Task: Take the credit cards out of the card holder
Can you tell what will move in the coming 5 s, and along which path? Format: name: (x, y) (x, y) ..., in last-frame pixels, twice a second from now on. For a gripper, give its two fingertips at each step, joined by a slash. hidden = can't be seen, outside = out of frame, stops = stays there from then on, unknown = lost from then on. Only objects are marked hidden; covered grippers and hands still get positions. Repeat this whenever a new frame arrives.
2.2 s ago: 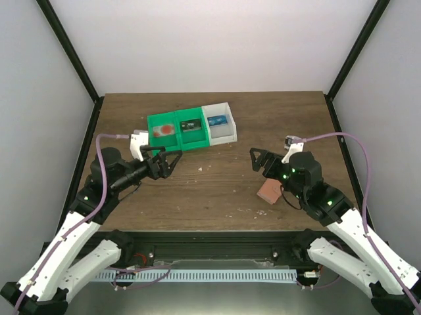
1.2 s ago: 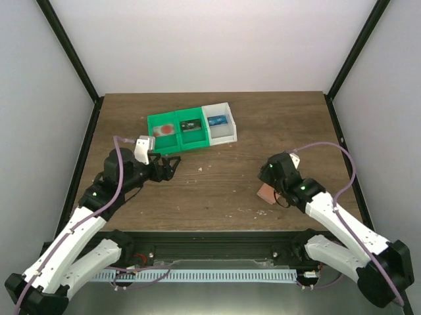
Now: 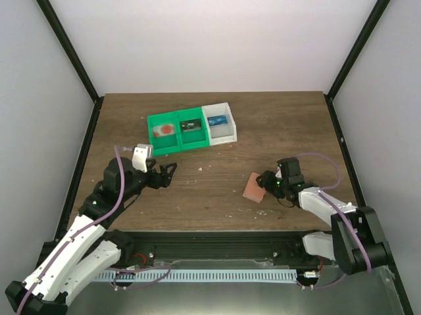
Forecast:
salmon pink card holder: (255, 188) (235, 189) (230, 190) (230, 190) (230, 190) (230, 190) (222, 191) (213, 192) (206, 194) (208, 196) (210, 198)
robot's left gripper: (157, 160)/(176, 164) (156, 160)/(176, 164) (156, 160)/(175, 164) (156, 160)/(175, 164) (156, 160)/(176, 164) (156, 160)/(176, 164) (156, 160)/(176, 164) (163, 165)/(180, 167) (182, 183)/(195, 183) (184, 191)/(194, 190) (185, 197)/(193, 196)
robot's right gripper: (257, 179)/(266, 185) (227, 179)/(237, 180) (227, 181)/(234, 181) (228, 186)/(235, 186) (229, 186)/(233, 186) (231, 185)/(233, 185) (228, 184)/(228, 184) (220, 181)/(220, 181) (210, 184)/(210, 184) (222, 185)/(222, 185) (233, 194)/(233, 194)

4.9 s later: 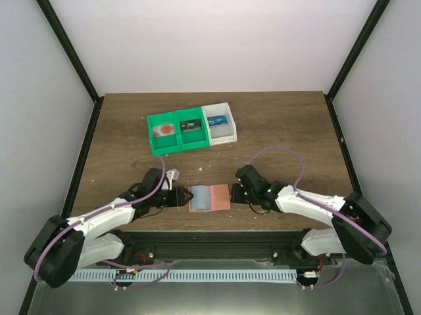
robot's left gripper: (185, 196)/(193, 195) (186, 198)/(194, 197) (181, 195)/(188, 193) (185, 194)/(192, 192) (192, 194)/(199, 191) (193, 195)/(201, 192) (193, 195)/(200, 192) (193, 196)/(200, 192) (198, 199)/(204, 195) (202, 195)/(208, 191) (187, 193)/(195, 188)
robot's right gripper: (233, 193)/(233, 193) (219, 182)/(225, 183) (199, 194)/(207, 194) (204, 200)/(210, 200) (205, 201)/(209, 201) (204, 201)/(208, 201) (205, 201)/(208, 201) (208, 203)/(211, 203) (209, 203)/(212, 203) (213, 204)/(216, 205) (212, 204)/(215, 205)

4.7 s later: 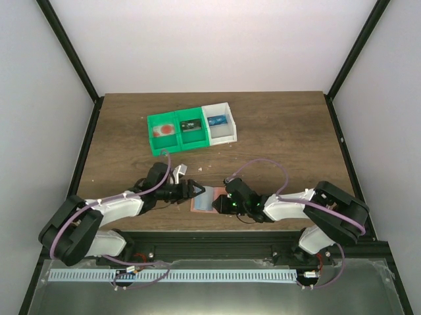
robot's left gripper: (197, 193)/(205, 190) (186, 193)/(194, 189) (187, 195)/(195, 190) (188, 195)/(196, 191) (195, 195)/(203, 191) (190, 187)/(200, 184) (191, 192)/(200, 188) (194, 195)/(202, 192) stops
robot's right gripper: (213, 204)/(216, 205) (211, 204)/(214, 204) (203, 203)/(206, 203) (202, 203)/(205, 203) (203, 202)/(206, 202) (211, 199)/(214, 199) stops

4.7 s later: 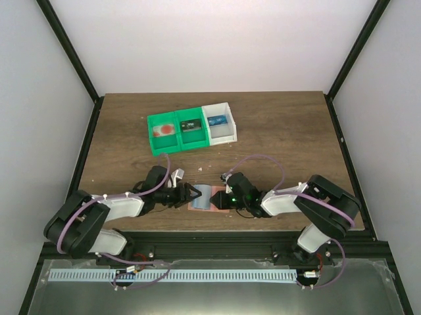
robot's left gripper: (194, 198)/(201, 194) (195, 198)/(202, 194) (199, 199)/(206, 195) (205, 194)/(211, 189) (211, 193)/(218, 189) (200, 187)/(210, 183) (195, 191)/(204, 185) (195, 193)/(204, 187) (192, 193)/(202, 188) (193, 193)/(203, 188) (196, 192)/(204, 187)
robot's right gripper: (211, 200)/(213, 200) (211, 200)/(213, 200) (210, 200)/(213, 200) (211, 199)/(214, 199) (220, 194)/(224, 194) (219, 194)/(223, 194) (203, 193)/(207, 194) (205, 200)/(209, 201) stops

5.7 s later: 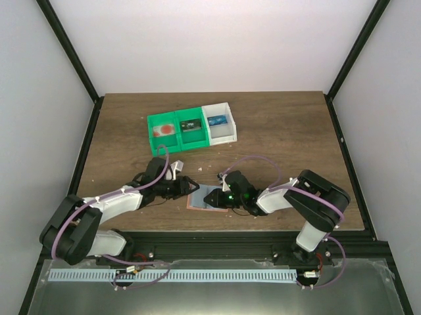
robot's left gripper: (192, 189)/(199, 186) (193, 192)/(199, 189) (195, 192)/(200, 190) (198, 191)/(201, 190) (203, 193)/(208, 191) (210, 195)/(215, 193) (211, 196)/(215, 194) (204, 193)/(209, 191) (201, 196)/(206, 194) (202, 197)/(208, 195) (205, 199)/(209, 197)
robot's right gripper: (205, 200)/(207, 200) (205, 200)/(207, 200) (205, 200)/(207, 200) (205, 200)/(207, 200) (207, 202)/(211, 202) (213, 198)/(216, 199) (222, 194)/(226, 195) (221, 196)/(225, 197) (218, 198)/(222, 199) stops

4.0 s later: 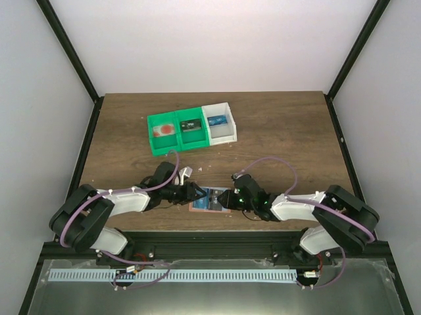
black VIP card: (215, 199) (215, 199) (214, 199) (213, 198) (206, 193) (199, 187) (194, 179) (193, 178) (195, 181) (198, 189) (198, 199)
robot's left gripper: (201, 196)/(206, 194) (202, 197)/(208, 195) (205, 199)/(210, 197) (209, 199)/(212, 197) (209, 197)/(209, 197) (196, 188)/(196, 188) (190, 179)/(190, 179) (188, 180)/(188, 180) (190, 182)/(190, 182) (191, 185)/(191, 185) (190, 191)/(192, 192)
robot's right gripper: (218, 198)/(222, 199) (218, 198)/(221, 199) (218, 199)/(221, 199) (218, 199)/(221, 199) (218, 199)/(221, 199) (216, 198)/(220, 199) (203, 192)/(210, 194) (202, 188)/(206, 190) (202, 189)/(203, 190) (204, 193)/(204, 193) (206, 206)/(206, 206)

